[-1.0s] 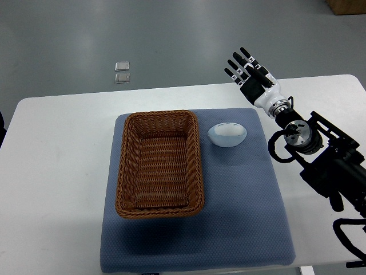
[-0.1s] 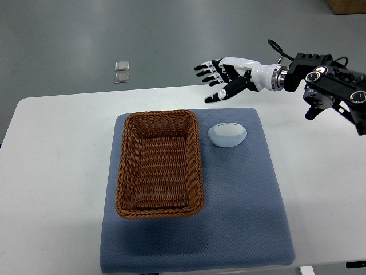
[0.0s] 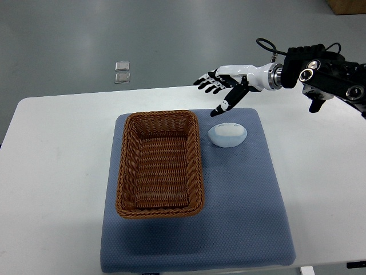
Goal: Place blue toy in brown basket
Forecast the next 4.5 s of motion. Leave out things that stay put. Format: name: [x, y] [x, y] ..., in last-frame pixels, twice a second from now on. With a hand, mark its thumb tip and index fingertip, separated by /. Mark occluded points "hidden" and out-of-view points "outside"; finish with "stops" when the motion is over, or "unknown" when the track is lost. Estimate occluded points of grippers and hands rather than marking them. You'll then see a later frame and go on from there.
pale blue egg-shaped toy: [227, 135] [227, 135] [223, 132] [202, 121] [181, 110] [176, 127] [171, 144] [166, 158] stops
black and white robot hand: [212, 115]/[194, 84] [226, 140]/[205, 115] [226, 144]/[208, 120] [203, 128]/[189, 105] [179, 112]/[170, 89] [175, 132]/[165, 109] [170, 151]/[160, 129] [165, 159]/[154, 137] [157, 122]/[145, 93] [169, 72]/[168, 42]

